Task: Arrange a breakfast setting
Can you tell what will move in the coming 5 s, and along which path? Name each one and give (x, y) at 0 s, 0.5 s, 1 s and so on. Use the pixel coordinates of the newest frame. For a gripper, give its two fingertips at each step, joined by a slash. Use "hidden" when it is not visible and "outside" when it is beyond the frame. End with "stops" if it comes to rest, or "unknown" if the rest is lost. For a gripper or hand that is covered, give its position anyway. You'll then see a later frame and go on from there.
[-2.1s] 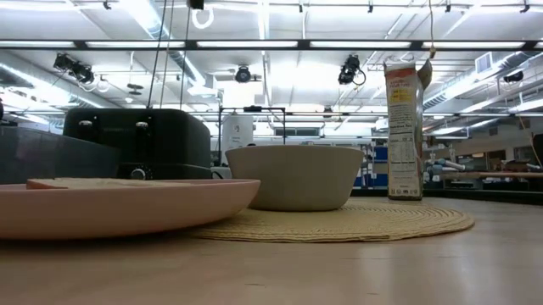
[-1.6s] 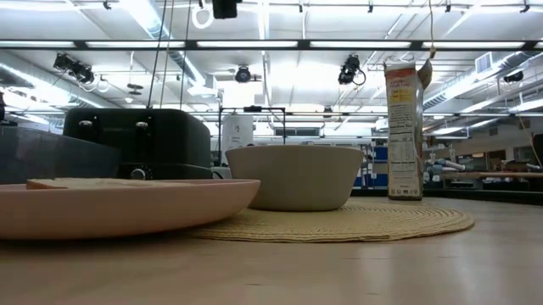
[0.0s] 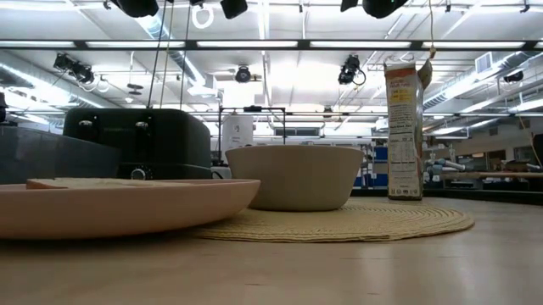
red apple: hidden hidden hidden hidden hidden hidden (260, 7) (246, 78) (237, 138) (230, 168) (229, 169)
robot's right gripper: outside outside outside outside outside outside outside (229, 63)/(246, 82) (222, 147)/(250, 162) (218, 170)/(247, 184) (212, 169)/(244, 186)

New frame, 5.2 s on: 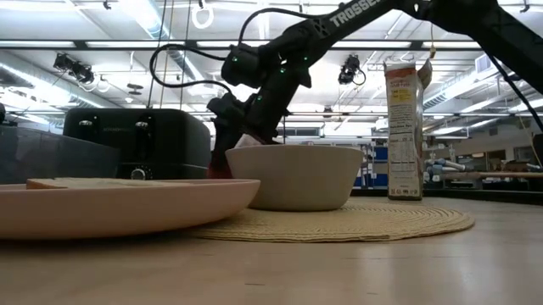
robot's right gripper: (213, 165)/(245, 183) (221, 152)/(251, 171) (245, 87)/(268, 110) (271, 105)/(289, 111) (254, 135)/(275, 134) (261, 151)/(280, 150) (264, 152)/(277, 151) (265, 144)/(274, 144) (257, 143)/(272, 146) (260, 153)/(271, 156) (261, 152)/(268, 154)

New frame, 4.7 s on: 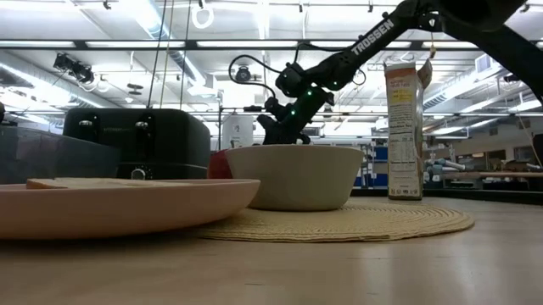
spoon with purple handle: hidden hidden (275, 94) (278, 27) hidden hidden hidden hidden hidden hidden hidden
robot's right gripper: (260, 152)/(269, 155) (258, 145)/(265, 147) (257, 94)/(263, 99) outside outside outside outside outside outside outside outside

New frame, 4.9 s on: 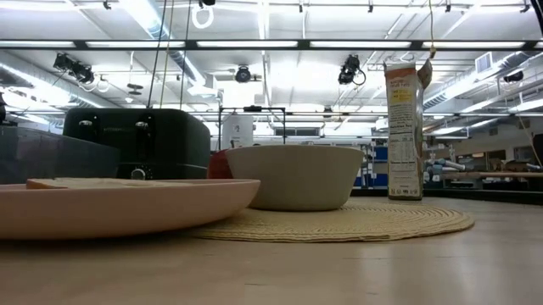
spoon with purple handle: hidden hidden hidden hidden hidden hidden hidden (433, 102) (392, 156) (408, 172) (414, 183)
robot's right gripper: outside outside outside outside outside outside outside (424, 90)/(429, 97) (386, 139)/(389, 144) (405, 155)/(409, 160) (412, 174)/(417, 181)

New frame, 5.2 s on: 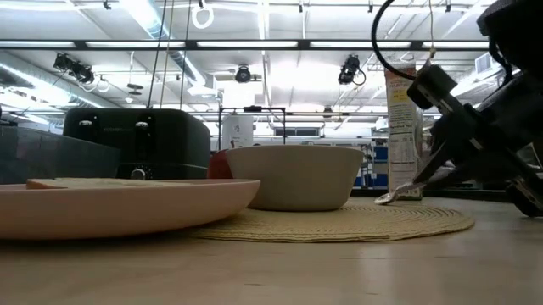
spoon with purple handle: (413, 186) (418, 189) (423, 193) (423, 205) (423, 207) (423, 207) (423, 207) (421, 207) (410, 207) stops
pink plate: (112, 208) (110, 208) (109, 208) (109, 208) (109, 208) (109, 208) (109, 208) (108, 208) (100, 208) stops
slice of bread: (109, 185) (105, 185) (103, 185) (103, 185) (103, 185) (103, 185) (103, 185) (102, 185) (88, 185) stops
robot's right gripper: (414, 188)/(421, 196) (434, 210)/(444, 217) (428, 200)/(438, 208) (438, 200)/(461, 217) (432, 177)/(459, 199) (417, 194)/(437, 202) (393, 184)/(411, 195) (406, 199)/(424, 207) (382, 188)/(399, 199) (351, 143)/(363, 153) (330, 166)/(338, 169)

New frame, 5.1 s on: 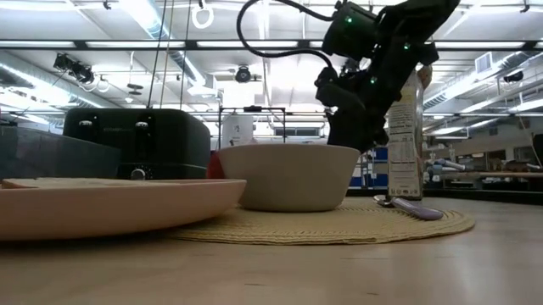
robot's right gripper: (326, 166)/(334, 169) (319, 143)/(326, 149) (334, 35)/(338, 48) (369, 15)/(367, 29) outside/(406, 16) (413, 17)/(405, 34) (393, 28)/(388, 41) outside/(359, 7) outside outside outside/(200, 17)

